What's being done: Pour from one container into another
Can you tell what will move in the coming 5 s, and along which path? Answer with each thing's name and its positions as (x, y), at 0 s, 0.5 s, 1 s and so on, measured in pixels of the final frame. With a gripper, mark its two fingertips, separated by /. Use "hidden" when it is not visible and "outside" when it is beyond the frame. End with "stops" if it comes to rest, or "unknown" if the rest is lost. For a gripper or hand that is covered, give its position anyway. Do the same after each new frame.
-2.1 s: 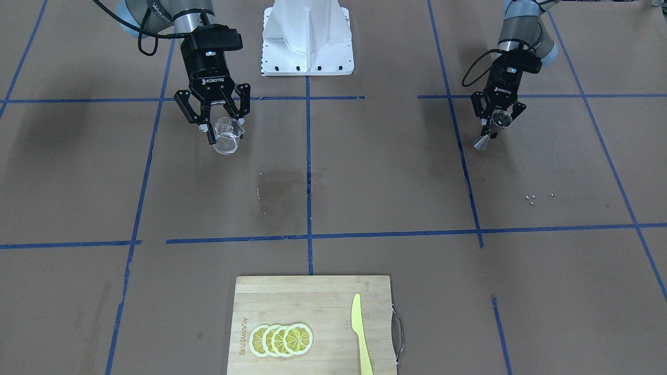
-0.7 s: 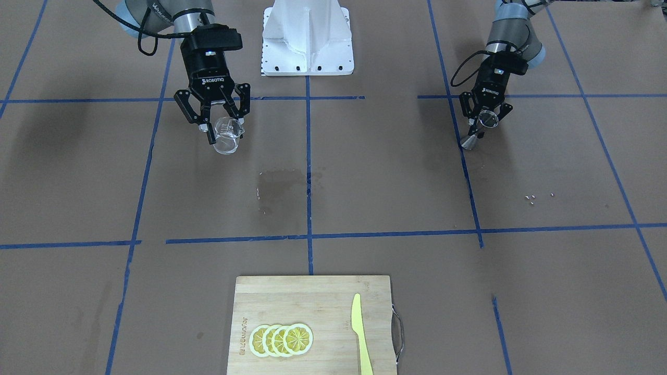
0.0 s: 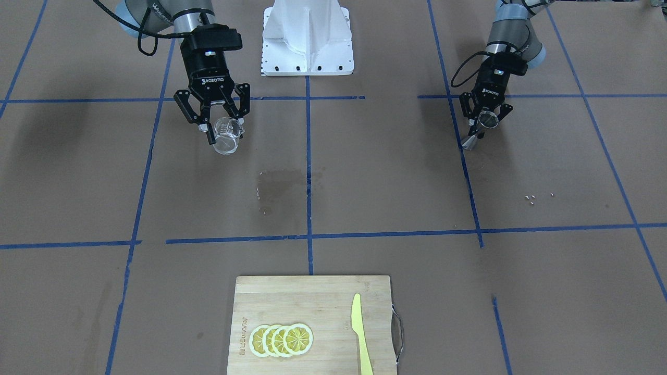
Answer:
robot's left gripper: (479, 140)/(472, 137) (480, 140)/(472, 138) (480, 140)/(472, 137) (484, 140)/(469, 136) (497, 138)/(464, 129) (500, 135)/(466, 126) (506, 127)/(471, 116) (512, 120)/(477, 106) (521, 129)/(484, 113) (550, 152)/(511, 134) (602, 176)/(561, 157)

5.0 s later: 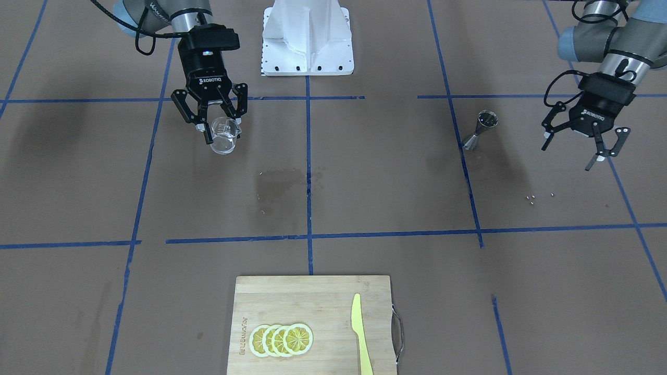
clear glass cup: (224, 135) (224, 135) (224, 135) (224, 133) (196, 132) (170, 142) (151, 152) (155, 150) stops
robot's left gripper: (602, 176)/(561, 157) outside/(646, 172) outside outside stops
robot's right gripper: (233, 143)/(208, 147) (233, 143)/(208, 147) (233, 142)/(208, 146) (233, 140)/(208, 144) (212, 139)/(186, 143) (175, 147)/(149, 151) (159, 160)/(134, 163) (161, 161)/(138, 163) (170, 157)/(148, 159) (169, 162)/(149, 164) (173, 161)/(152, 163)

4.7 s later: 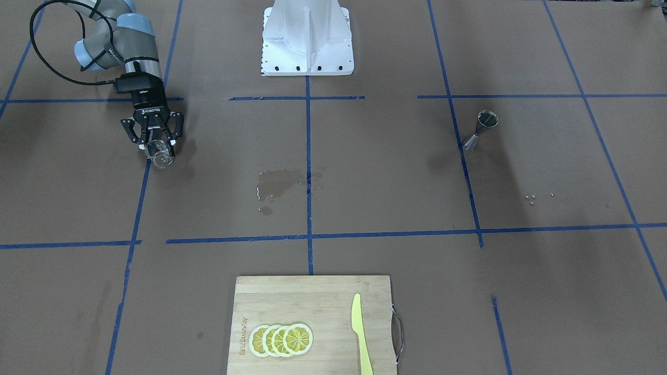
robot's right gripper: (170, 161)/(150, 164) (174, 160)/(153, 163) (182, 154)/(145, 159) (184, 151)/(146, 157) (174, 152)/(133, 157) (161, 160)/(118, 165) (134, 185)/(88, 191) (89, 193)/(41, 199) outside outside outside

